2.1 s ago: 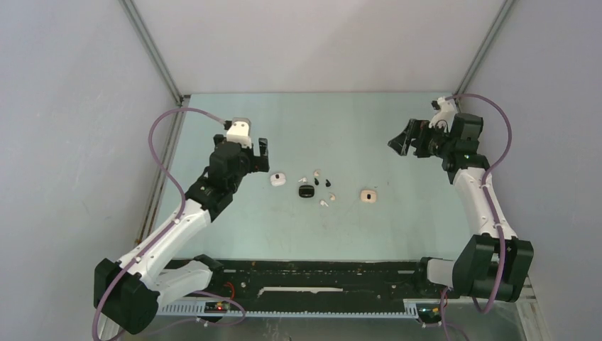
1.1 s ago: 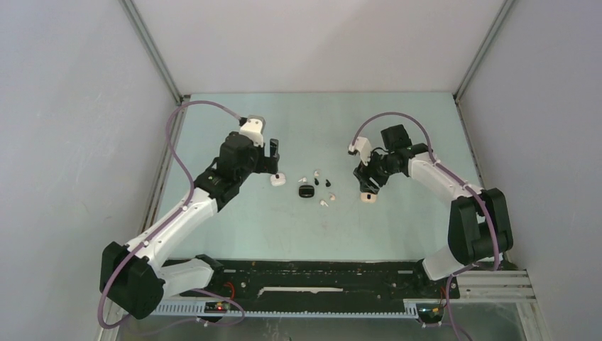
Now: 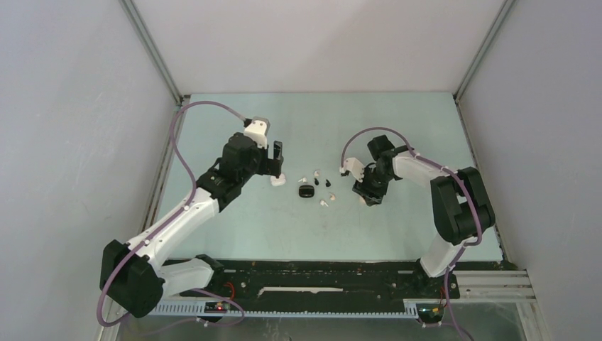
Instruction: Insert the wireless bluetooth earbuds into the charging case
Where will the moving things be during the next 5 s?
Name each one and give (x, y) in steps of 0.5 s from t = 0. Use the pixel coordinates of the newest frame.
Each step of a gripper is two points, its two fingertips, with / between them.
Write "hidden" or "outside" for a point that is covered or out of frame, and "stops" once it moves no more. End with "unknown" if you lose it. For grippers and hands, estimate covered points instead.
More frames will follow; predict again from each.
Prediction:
beige charging case: (367, 198) (360, 187) (349, 188) (349, 188) (349, 188) (340, 192) (331, 196) (325, 200) stops
robot's left gripper: (258, 152)/(282, 158) (283, 160)/(302, 162) (327, 176)/(340, 177) (338, 187)/(348, 187) (345, 190)/(349, 189) (336, 197)/(337, 197) (322, 205)/(322, 205) (323, 203)/(323, 203) (326, 204)/(326, 206) (327, 201)/(329, 211) (327, 205)/(329, 212)
robot's right gripper: (368, 204)/(371, 193) (359, 188)/(362, 177) (350, 193)/(353, 181) (349, 193)/(352, 181) (349, 193)/(352, 181) (356, 196)/(360, 179) (342, 209)/(340, 195) (334, 210)/(333, 200) (332, 203)/(332, 199) stops

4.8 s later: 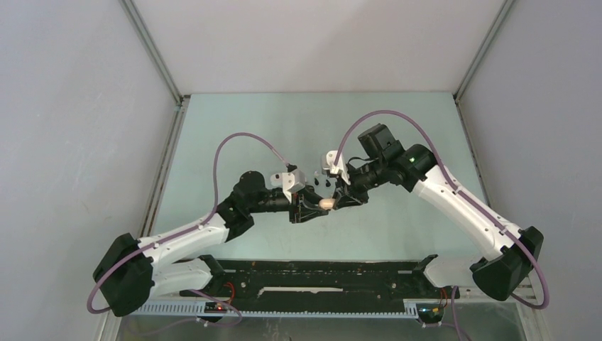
beige charging case: (326, 203) (326, 203) (325, 202) (328, 199) (314, 195) (299, 192) (293, 190) stops
robot's left gripper: (327, 203)/(329, 212) (328, 207)/(328, 211) (327, 205)/(328, 210) (328, 204)/(329, 208) (328, 203)/(328, 208) (305, 196)/(307, 200) (292, 195)/(294, 200) stops
robot's right gripper: (333, 205)/(333, 201) (333, 205)/(333, 201) (328, 205)/(328, 196) (329, 193)/(330, 184) (339, 181)/(339, 171) (341, 175)/(344, 170) (326, 162)/(328, 158) (329, 174)/(334, 168) (325, 183)/(332, 175) (329, 196)/(333, 191) (330, 199)/(333, 194)

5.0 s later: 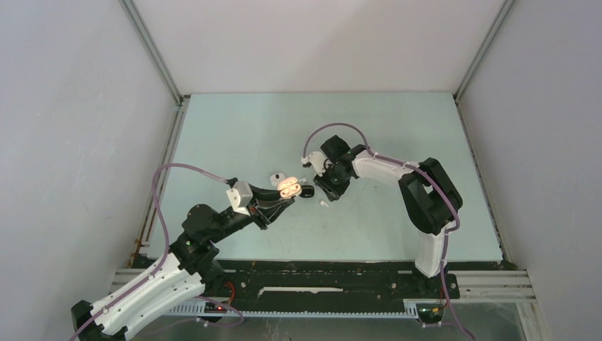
beige earbud: hidden hidden hidden (354, 198) (362, 189) (363, 187) hidden hidden hidden hidden hidden
robot's right gripper: (330, 200)/(333, 195) (332, 199)/(333, 197) (339, 206)/(341, 204) (348, 205)/(350, 204) (362, 181)/(367, 180) (370, 179)/(376, 176) (357, 187)/(366, 182) (361, 186)/(367, 183) (363, 186)/(370, 182) (367, 187)/(373, 184) (369, 186)/(372, 185)

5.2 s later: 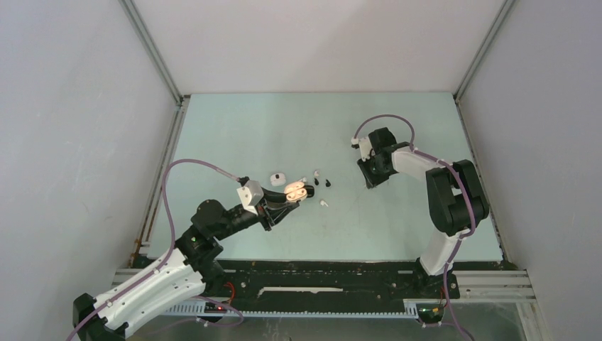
beige charging case: (295, 191) (297, 190) (299, 188) (299, 177) (289, 157) (295, 168) (298, 172) (301, 174) stops
beige earbud: hidden hidden hidden hidden (334, 146) (320, 154) (317, 159) (314, 163) (312, 166) (311, 169) (310, 171)
robot's left gripper: (296, 198)/(299, 202) (297, 197)/(300, 201) (299, 197)/(301, 201) (299, 179)/(302, 183) (289, 164)/(294, 166) (296, 173)/(300, 176) (298, 177)/(303, 181) (302, 178)/(306, 182) stops
robot's right gripper: (369, 186)/(372, 185) (364, 176)/(367, 173) (363, 151)/(365, 148) (350, 125)/(351, 121) (330, 148)/(331, 145) (320, 153)/(321, 151) (319, 158)/(319, 156) (316, 161)/(316, 159) (313, 167)/(313, 165) stops

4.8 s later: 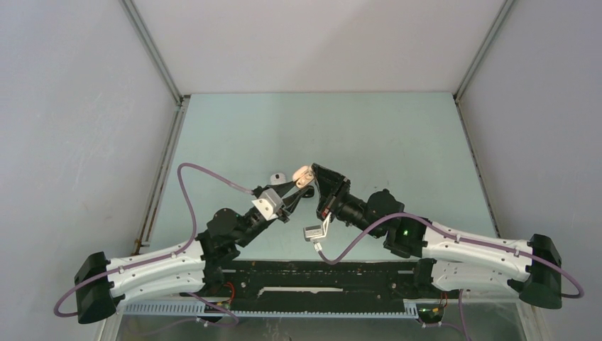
beige charging case: (304, 176) (303, 178) (302, 180) (302, 179) (301, 177) (302, 176) (307, 180) (318, 194) (325, 205) stops
beige earbud: (310, 170) (309, 172) (309, 174) (309, 174) (309, 175) (309, 175) (315, 178) (324, 190) hidden hidden hidden
robot's left gripper: (305, 181)/(308, 185) (304, 183)/(308, 187) (303, 185)/(306, 189) (303, 184)/(306, 188) (301, 183)/(305, 187) (301, 182)/(305, 186) (303, 183)/(307, 187) (317, 201)/(319, 205) (323, 209)/(325, 214) stops
robot's right gripper: (312, 168)/(311, 166) (311, 171)/(310, 170) (310, 173)/(310, 171) (310, 173)/(310, 171) (312, 174)/(310, 172) (313, 175)/(311, 173) (334, 189)/(326, 173) (360, 183)/(358, 169) (352, 210)/(348, 200) (348, 206)/(344, 197) (344, 207)/(341, 201)

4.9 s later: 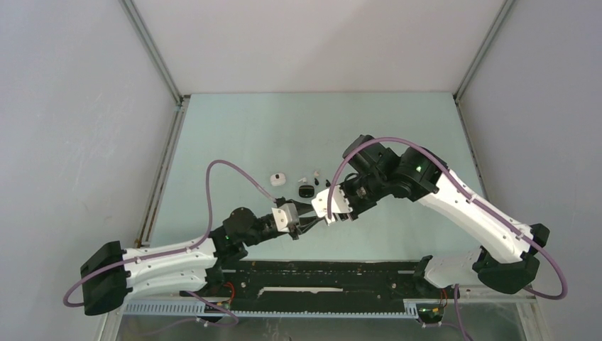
beige charging case: (324, 207) (323, 205) (323, 203) (325, 200) (322, 197) (312, 187) (296, 187) (287, 189) stops
beige earbud: hidden hidden hidden hidden hidden (318, 186) (302, 187) (293, 189) stops
robot's left gripper: (326, 209)/(328, 214) (326, 206)/(328, 211) (325, 204)/(328, 209) (326, 203)/(328, 208) (325, 200)/(327, 204) (315, 193)/(318, 198) (295, 193)/(298, 197) stops
robot's right gripper: (344, 207)/(341, 201) (342, 204)/(340, 200) (339, 202)/(339, 198) (333, 202)/(332, 194) (338, 206)/(335, 194) (358, 175)/(360, 166) (333, 163)/(336, 157) (312, 164)/(315, 160) (310, 169)/(314, 164) (311, 173)/(315, 166) (314, 175)/(319, 168)

